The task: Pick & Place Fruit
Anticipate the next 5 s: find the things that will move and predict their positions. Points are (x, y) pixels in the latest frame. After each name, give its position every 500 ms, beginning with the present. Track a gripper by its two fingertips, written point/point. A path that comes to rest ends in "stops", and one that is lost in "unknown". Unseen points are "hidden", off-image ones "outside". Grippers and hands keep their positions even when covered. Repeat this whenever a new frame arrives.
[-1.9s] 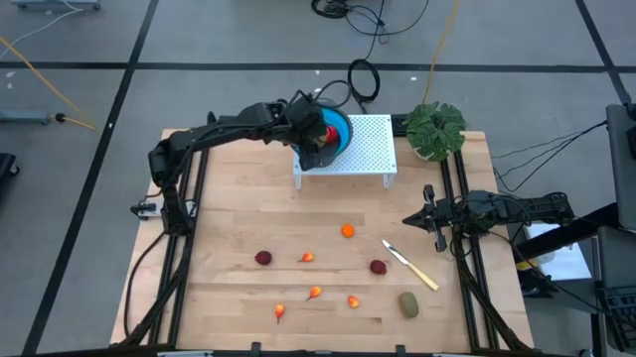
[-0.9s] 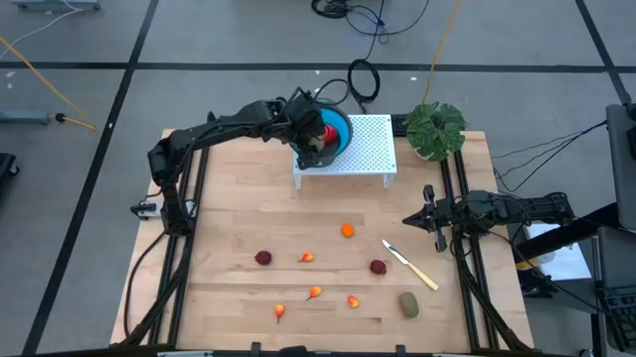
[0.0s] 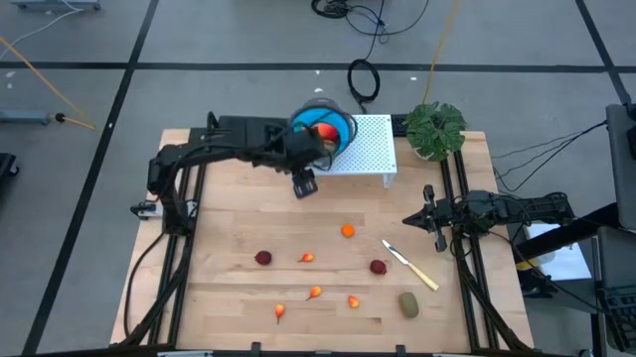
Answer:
robot's left gripper: (305, 159)/(311, 173) (306, 199)/(310, 206) (288, 228)/(289, 229) (264, 245)/(265, 246) (254, 251)/(255, 251) (257, 251)/(258, 253) (260, 255)/(260, 260) (258, 244)/(261, 261) (261, 244)/(264, 265) stops

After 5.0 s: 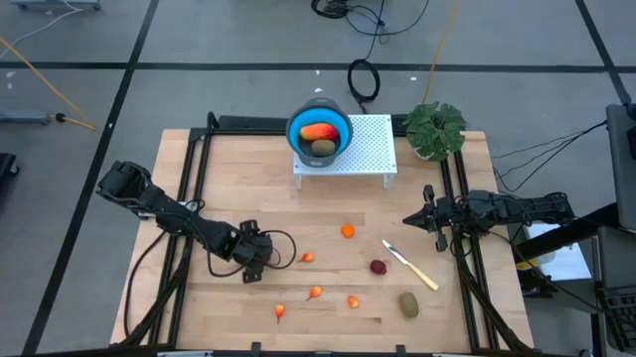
dark red round fruit: hidden hidden hidden (296, 221) (289, 196) (286, 187) (296, 189) (309, 183) (312, 144) (306, 131) (305, 134)
robot's left gripper: (264, 243)/(266, 264) (265, 248)/(266, 260) (285, 234)/(287, 245) (305, 219)/(305, 230) (298, 192)/(295, 197) (296, 186)/(291, 182) (302, 196)/(303, 203) (314, 176)/(322, 188) (316, 131)/(323, 142) (307, 125)/(313, 135) (306, 129)/(311, 139)

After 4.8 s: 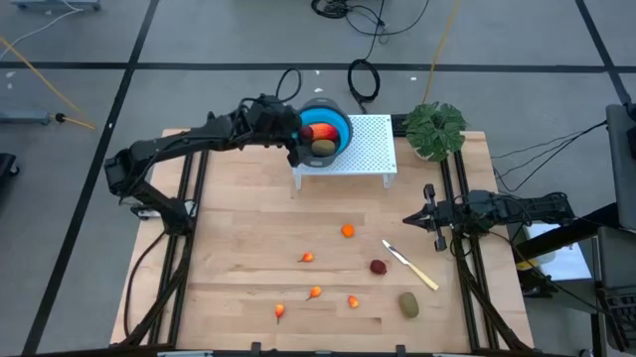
robot's left gripper: (306, 129)/(312, 139) (305, 133)/(310, 143) (305, 135)/(309, 145) (304, 133)/(309, 147) (295, 121)/(302, 133) (306, 160)/(308, 163) (312, 187)/(312, 187) (314, 193)/(314, 193) (318, 215)/(318, 215) (291, 215)/(291, 215) (263, 215)/(263, 216)
robot's right gripper: (403, 222)/(403, 222) (403, 222)/(403, 222) (403, 222)/(403, 222) (403, 222)/(403, 222) (405, 218)/(405, 218) (408, 214)/(408, 214) (408, 214)/(408, 214) (408, 214)/(408, 214) (408, 226)/(408, 226) (387, 231)/(387, 231) (363, 230)/(363, 230)

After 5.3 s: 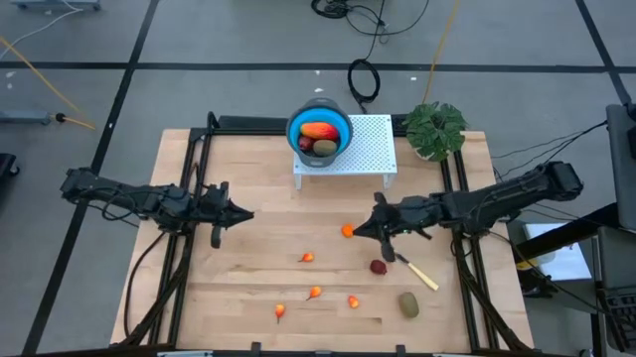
robot's right gripper: (353, 233)/(353, 233) (357, 254)/(357, 254) (371, 262)/(371, 262) (378, 269)/(377, 260) (382, 274)/(380, 258) (381, 273)/(383, 258) (377, 277)/(379, 257) (375, 269)/(378, 249) (372, 269)/(376, 249) (374, 273)/(378, 253) (374, 277)/(378, 257)

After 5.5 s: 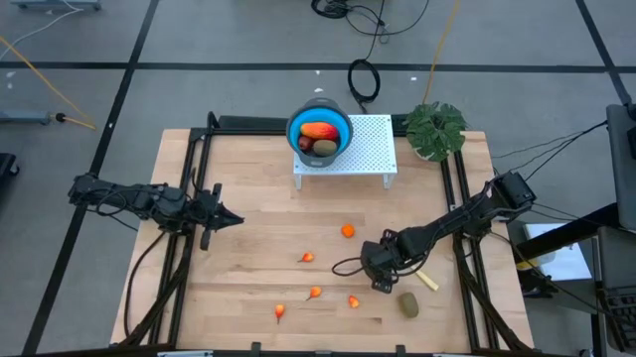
dark red round fruit: hidden hidden hidden (346, 248) (332, 225) (318, 202) (315, 180) (319, 158) (324, 136) (331, 130) (335, 129)
robot's right gripper: (376, 276)/(380, 258) (376, 272)/(379, 261) (360, 269)/(365, 260) (331, 257)/(335, 250) (308, 216)/(310, 219) (309, 186)/(307, 196) (310, 178)/(308, 179) (313, 158)/(313, 154) (314, 142)/(318, 135) (326, 131)/(331, 120) (327, 137)/(332, 126)

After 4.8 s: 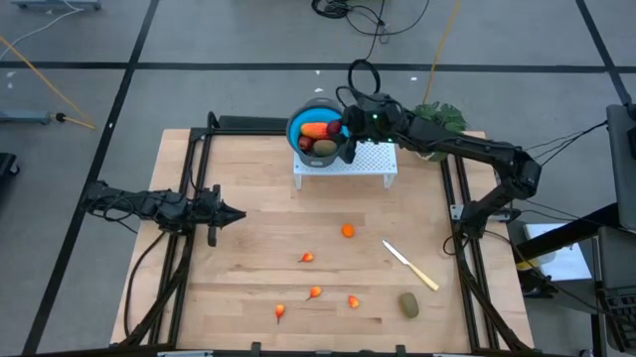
robot's right gripper: (328, 136)/(333, 125) (328, 137)/(333, 126) (330, 138)/(335, 127) (330, 138)/(335, 127) (331, 141)/(336, 130) (331, 142)/(336, 129) (326, 145)/(331, 129) (330, 170)/(331, 166) (331, 208)/(331, 207) (360, 246)/(360, 246) (388, 292)/(388, 292)

